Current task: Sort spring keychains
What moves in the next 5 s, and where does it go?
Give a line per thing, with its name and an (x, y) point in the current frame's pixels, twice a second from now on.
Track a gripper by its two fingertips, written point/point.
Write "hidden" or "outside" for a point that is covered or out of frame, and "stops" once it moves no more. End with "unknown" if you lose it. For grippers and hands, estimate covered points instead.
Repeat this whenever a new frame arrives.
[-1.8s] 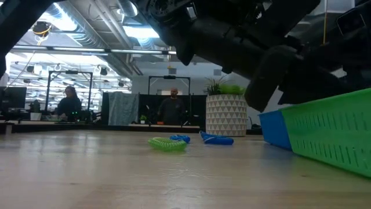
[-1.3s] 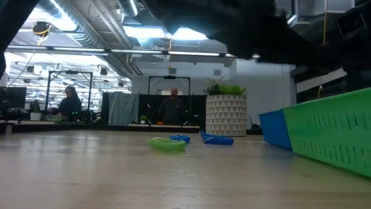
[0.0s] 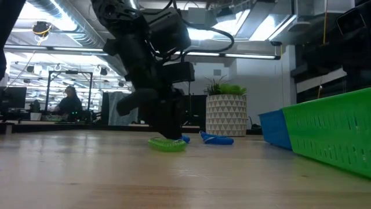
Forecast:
blue spring keychain: (180, 139) (185, 133) (195, 122) (237, 78) (271, 42) hidden hidden hidden hidden hidden hidden
left gripper: (176, 139)/(180, 138) (180, 132)/(184, 131) (191, 121)/(195, 120) (237, 71)/(238, 70) (276, 35)/(275, 33) (288, 54)/(286, 53) (299, 74)/(297, 72) (292, 86)/(291, 84) (257, 89)/(258, 87) (228, 95)/(230, 92) (219, 111)/(223, 107)

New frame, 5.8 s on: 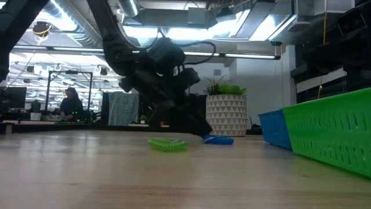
blue spring keychain: (212, 137) (212, 134) (211, 132) (215, 118) (236, 69) (261, 12) (260, 9) (257, 20) (256, 19) (257, 17) (259, 16)
left gripper: (204, 137)/(211, 131) (203, 138)/(209, 134) (203, 139)/(207, 136) (211, 120)/(214, 118) outside outside (260, 13)/(259, 10) (258, 22)/(256, 19) (257, 22)/(255, 20) (257, 20)/(256, 17) (259, 18)/(258, 15)

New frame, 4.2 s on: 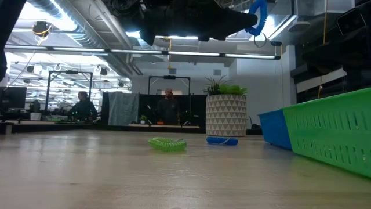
blue spring keychain: (256, 18) (257, 16) (260, 15) (270, 35) (295, 76) (295, 79) (296, 82) (290, 89) (288, 90) (283, 98) hidden
left gripper: (257, 21)/(255, 19) (258, 19)/(256, 16) (260, 17)/(259, 15) (271, 38)/(269, 35) (297, 78)/(295, 76) (297, 82)/(295, 79) (297, 85)/(296, 82) (293, 91)/(291, 89) (294, 91)/(292, 88) (288, 95)/(288, 92) (278, 94)/(280, 90)

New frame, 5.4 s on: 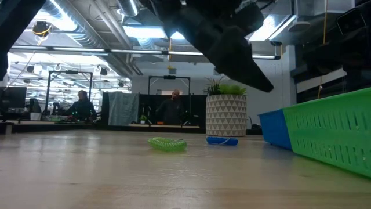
green spring keychain: (168, 145) (168, 145) (168, 145) (168, 145) (168, 145) (168, 145) (170, 144) (175, 144) (180, 143) (196, 136) (222, 103)
left gripper: (270, 91)/(273, 88) (226, 112)/(231, 109) (176, 123)/(182, 122) (128, 134)/(139, 133) (133, 138)/(145, 135) (139, 140)/(153, 136) (147, 145)/(162, 143) (160, 143)/(174, 141) (170, 148)/(179, 143) (189, 136)/(194, 134) (219, 93)/(222, 90)

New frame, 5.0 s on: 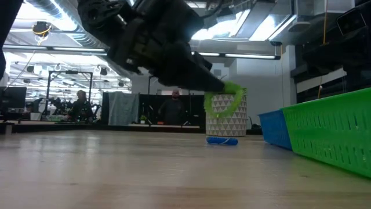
green spring keychain: (224, 100) (251, 59) (269, 23) (307, 2) (331, 28) (338, 42) (336, 46) (341, 48) hidden hidden hidden
left gripper: (221, 90)/(224, 87) (249, 48)/(250, 43) (267, 12)/(267, 8) outside (342, 22)/(340, 19) (340, 26)/(339, 22) (338, 29)/(337, 26) (342, 28)/(337, 25) (339, 45)/(333, 44) (310, 72)/(309, 69) (262, 87)/(269, 81)

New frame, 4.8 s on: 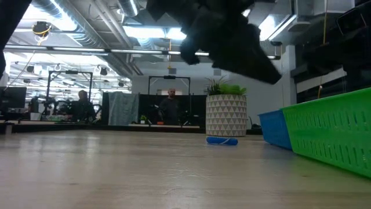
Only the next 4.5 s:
left gripper: (275, 84)/(281, 77) (244, 92)/(250, 88) (205, 85)/(210, 82) (198, 92)/(203, 89) (196, 93)/(205, 89) (214, 113)/(221, 107) (212, 142)/(218, 136) (211, 143)/(220, 138) (216, 145)/(219, 140) (214, 143)/(219, 139)

